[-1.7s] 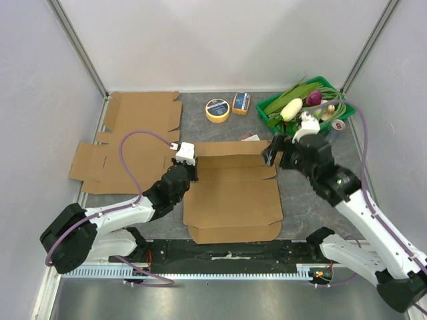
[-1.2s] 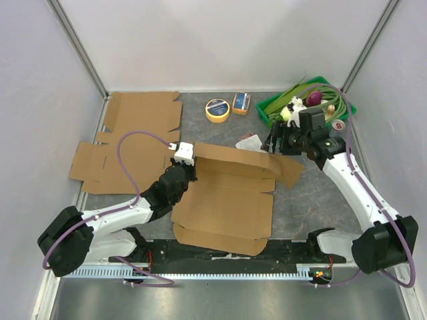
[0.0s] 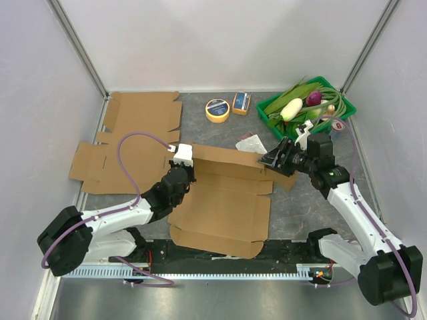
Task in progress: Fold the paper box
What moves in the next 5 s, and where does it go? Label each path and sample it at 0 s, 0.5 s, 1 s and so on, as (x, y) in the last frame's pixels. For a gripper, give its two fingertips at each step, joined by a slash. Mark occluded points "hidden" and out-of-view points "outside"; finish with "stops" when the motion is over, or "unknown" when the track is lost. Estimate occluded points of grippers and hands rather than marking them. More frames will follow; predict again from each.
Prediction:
brown cardboard box: (223, 199) (224, 198) (225, 198) (225, 196) (225, 196) (227, 192) (230, 189) (234, 189) stops
robot's right gripper: (258, 160)/(266, 165) (259, 162)/(259, 162) (279, 167)/(287, 168) (275, 182)/(275, 182) (275, 176)/(275, 176) (276, 177)/(280, 178) (288, 182)/(288, 182) (280, 172)/(280, 172) (275, 169)/(275, 169) (268, 174)/(268, 174) (272, 173)/(272, 173)

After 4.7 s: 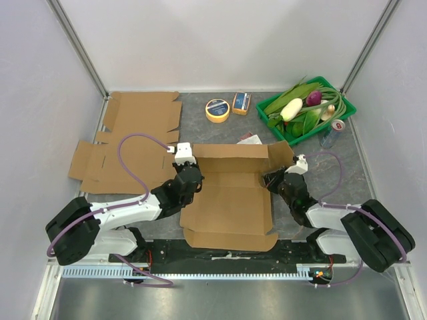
brown cardboard box: (230, 193) (239, 189) (239, 192) (237, 191) (236, 191) (235, 191) (234, 191) stops
robot's left gripper: (196, 159)/(196, 159) (195, 160)/(195, 160) (195, 160)/(195, 160) (195, 159)/(195, 159) (196, 157)/(196, 157) (197, 157)/(197, 157) (197, 157)/(197, 157) (193, 163)/(203, 165) (246, 201)/(246, 201) (266, 207)/(267, 208) (267, 205)/(267, 205)
robot's right gripper: (264, 175)/(264, 175) (277, 179)/(279, 180) (285, 192)/(285, 192) (286, 163)/(298, 168) (281, 147)/(298, 145) (280, 155)/(293, 150) (281, 151)/(282, 151) (278, 153)/(278, 153) (278, 158)/(285, 156) (280, 160)/(280, 160) (279, 161)/(279, 161)

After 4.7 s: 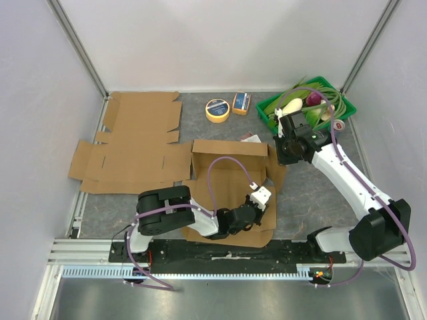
brown cardboard box: (231, 191) (231, 191) (232, 190) (231, 188) (231, 186) (231, 185) (231, 183) (231, 181) (230, 178) stops
robot's left gripper: (269, 204)/(269, 204) (267, 205)/(267, 205) (255, 200)/(266, 211) (269, 184)/(279, 192) (268, 180)/(268, 180) (260, 174)/(260, 174) (254, 168)/(254, 168) (253, 166)/(253, 166) (243, 164)/(249, 169) (198, 159)/(213, 162) (184, 148)/(199, 148)
robot's right gripper: (279, 162)/(279, 162) (277, 163)/(278, 163) (278, 166)/(280, 167) (275, 166)/(277, 167) (266, 162)/(275, 165) (277, 153)/(295, 153) (263, 162)/(276, 157) (255, 160)/(268, 151) (250, 154)/(260, 145) (251, 149)/(261, 141) (251, 148)/(262, 141)

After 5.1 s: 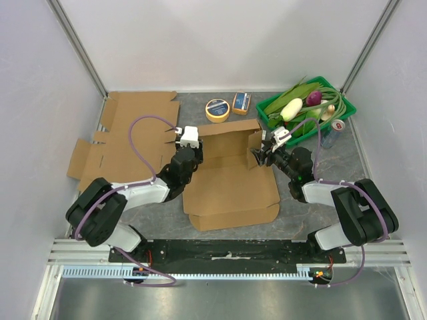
brown cardboard box: (230, 175) (230, 174) (231, 185) (233, 188) (234, 191) (237, 193) stops
robot's left gripper: (189, 143)/(199, 143) (194, 139)/(194, 139) (197, 150)/(197, 150) (200, 154)/(200, 154) (201, 154)/(201, 154) (205, 155)/(205, 155) (206, 155)/(206, 155) (205, 156)/(210, 157) (196, 166)/(212, 172) (191, 145)/(202, 144) (202, 147)/(209, 146)
robot's right gripper: (251, 148)/(262, 141) (256, 141)/(262, 139) (261, 145)/(267, 142) (266, 148)/(267, 148) (271, 153)/(271, 153) (269, 158)/(280, 159) (275, 162)/(275, 162) (272, 161)/(279, 163) (262, 179)/(284, 180) (281, 146)/(302, 149) (276, 145)/(284, 149)

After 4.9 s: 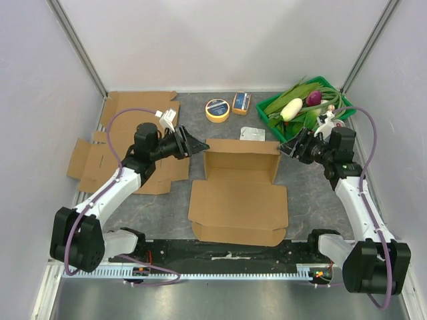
brown cardboard box: (239, 192) (239, 192) (239, 192) (240, 192) (240, 192) (240, 192) (239, 192) (240, 182) (239, 178) (240, 176) (245, 174)
robot's left gripper: (202, 148)/(208, 146) (204, 149)/(208, 147) (206, 150)/(208, 150) (204, 153)/(207, 153) (182, 142)/(192, 145) (239, 220)/(245, 233) (243, 216)/(249, 231) (245, 213)/(252, 235) (250, 203)/(255, 226) (247, 209)/(249, 233) (245, 210)/(245, 210)
robot's right gripper: (278, 147)/(288, 151) (275, 147)/(282, 150) (277, 152)/(281, 153) (277, 154)/(282, 155) (302, 154)/(322, 165) (281, 208)/(302, 213) (276, 236)/(287, 238) (276, 227)/(276, 227) (271, 228)/(271, 228) (267, 226)/(267, 226) (263, 212)/(269, 216)

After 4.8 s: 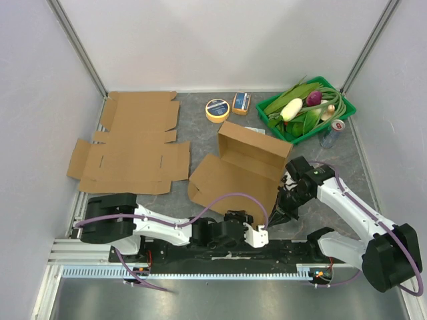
brown cardboard box: (242, 173) (254, 176) (250, 173) (224, 168) (212, 171) (213, 165) (215, 160) stops
small white plastic packet: (252, 136) (252, 136) (252, 136) (252, 136) (252, 136) (252, 136) (252, 136) (258, 136) (262, 163) (232, 176) (218, 180)
robot's left gripper: (245, 211)/(246, 218) (240, 196)/(240, 196) (242, 151)/(242, 151) (213, 114)/(213, 114) (195, 117)/(195, 117) (189, 115)/(189, 115) (190, 110)/(190, 110) (190, 109)/(190, 109) (193, 111)/(193, 111) stops
robot's right gripper: (266, 225)/(266, 225) (279, 153)/(301, 154) (284, 132)/(309, 133) (272, 130)/(293, 128) (255, 154)/(270, 160) (262, 147)/(268, 156) (261, 143)/(263, 149) (265, 142)/(265, 142) (280, 154)/(280, 154) (239, 188)/(239, 188) (233, 172)/(248, 168)

